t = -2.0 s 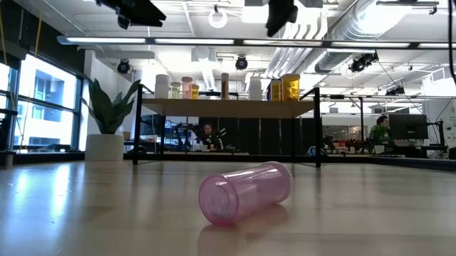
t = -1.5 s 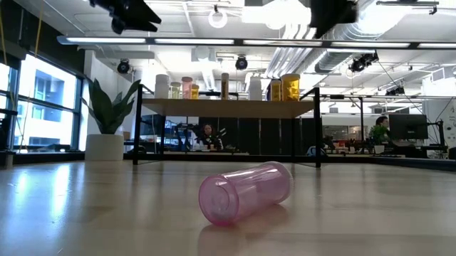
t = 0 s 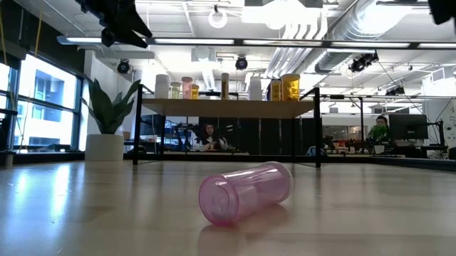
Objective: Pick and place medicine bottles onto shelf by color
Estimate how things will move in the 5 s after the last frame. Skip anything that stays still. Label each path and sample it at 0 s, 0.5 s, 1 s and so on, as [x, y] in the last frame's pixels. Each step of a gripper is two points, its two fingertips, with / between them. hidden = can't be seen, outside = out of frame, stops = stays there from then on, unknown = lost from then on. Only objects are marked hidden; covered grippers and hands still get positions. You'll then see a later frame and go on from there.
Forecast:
pale yellow-green medicine bottle: hidden hidden hidden hidden hidden hidden [415, 125] [311, 89] [223, 53] [193, 34] [175, 23]
robot's left gripper: [147, 46]/[152, 37] [149, 43]/[152, 34] [149, 43]/[152, 34] [149, 43]/[152, 34] [149, 43]/[152, 34] [149, 44]/[151, 34] [149, 41]/[150, 29] [144, 30]/[140, 12] [141, 20]/outside [150, 27]/[142, 4] [170, 28]/[162, 6]
robot's right gripper: [447, 28]/outside outside outside outside outside outside outside [295, 90]/[310, 101] [197, 49]/[206, 58] [176, 34]/[181, 42] [176, 30]/[180, 37]

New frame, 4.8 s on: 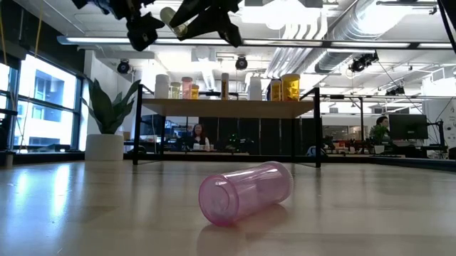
pale yellow-green medicine bottle: [175, 22] [176, 25] [177, 29] [178, 33] [179, 38] [182, 43] [190, 43] [199, 48] [208, 65] [210, 80] [211, 89]
robot's left gripper: [163, 25]/[155, 3] [175, 36]/[168, 14] [180, 36]/[174, 17] [178, 31]/[175, 20] [179, 33]/[176, 22] [183, 40]/[182, 33] [185, 32]/[187, 29] [196, 46]/[198, 43] [206, 59]/[208, 56] [210, 76]/[213, 74] [208, 84]/[211, 83]
robot's right gripper: [175, 29]/[179, 37] [180, 36]/[184, 43] [180, 36]/[184, 43] [180, 35]/[184, 42] [180, 32]/[188, 48] [200, 33]/[209, 48] [217, 35]/[225, 46] [230, 46]/[238, 54] [236, 54]/[244, 60] stops

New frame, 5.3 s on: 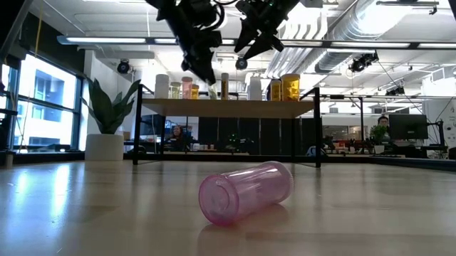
robot's left gripper: [210, 83]/[212, 82] [209, 85]/[211, 84] [208, 86]/[210, 85] [205, 87]/[207, 86] [207, 87]/[209, 85] [206, 87]/[209, 85] [207, 66]/[211, 64] [190, 44]/[193, 37] [172, 39]/[174, 29] [157, 14]/outside [142, 2]/outside
robot's right gripper: [236, 53]/[244, 60] [236, 53]/[244, 60] [236, 53]/[244, 60] [236, 53]/[244, 60] [236, 53]/[244, 60] [236, 53]/[244, 60] [235, 53]/[243, 60] [234, 51]/[242, 59] [229, 46]/[237, 54] [229, 35]/[238, 47] [226, 7]/[240, 25]

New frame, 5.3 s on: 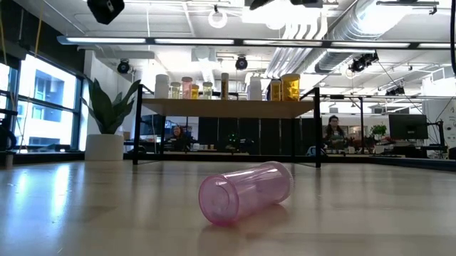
translucent pink medicine bottle: [246, 193] [246, 193] [246, 193] [246, 193] [246, 193] [248, 193] [251, 194] [254, 196] [229, 182] [205, 168] [115, 53]
robot's right gripper: outside/[253, 12] outside outside outside/[329, 8] [246, 74]/[314, 99] [223, 144]/[282, 164] [245, 152]/[309, 170] [236, 209]/[314, 230] [269, 219]/[302, 227] [203, 181]/[228, 190] [112, 60]/[129, 72]

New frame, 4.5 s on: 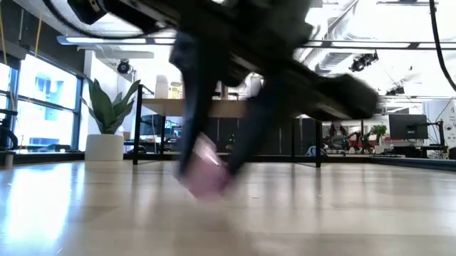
translucent pink medicine bottle: [205, 168] [115, 53] [99, 1] [118, 9] [131, 18] [144, 29] [156, 43] [158, 46] stops
robot's left gripper: outside outside outside outside [135, 15]/[131, 1] [145, 23]/[142, 10] [154, 30]/[151, 18] [151, 48]/[148, 38] [149, 50]/[146, 40] [154, 45]/[151, 34] [158, 48]/[156, 37]
robot's right gripper: [203, 181]/[228, 190] [112, 60]/[129, 72] outside/[107, 10] [112, 7]/[122, 17] [129, 34]/[136, 41] [144, 38]/[149, 44] [156, 52]/[160, 56] [159, 54]/[162, 58] [163, 59]/[167, 62] [161, 57]/[165, 60] [160, 55]/[163, 59]

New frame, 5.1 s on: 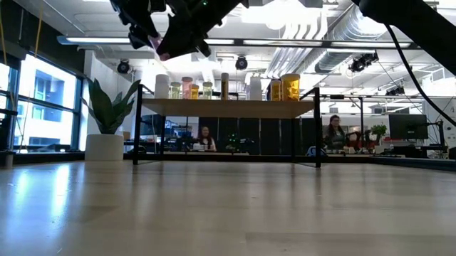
translucent pink medicine bottle: [159, 46] [159, 46] [160, 46] [165, 40] [169, 34] [179, 41] [190, 60] [189, 77] [185, 85] [180, 89] [179, 90]
robot's left gripper: [158, 48]/[157, 37] [159, 46]/[158, 40] [158, 52]/[157, 47] [159, 50]/[159, 46] [162, 30]/[162, 28] [177, 37]/[179, 37] [189, 52]/[191, 51] [190, 73]/[191, 72] [188, 84]/[189, 83] [185, 93]/[187, 92] [185, 94]/[186, 93]
robot's right gripper: [159, 54]/[163, 58] [159, 53]/[162, 57] [162, 56]/[169, 62] [181, 48]/[189, 55] [203, 43]/[210, 49] [215, 53]/[222, 59] [217, 55]/[224, 60] stops

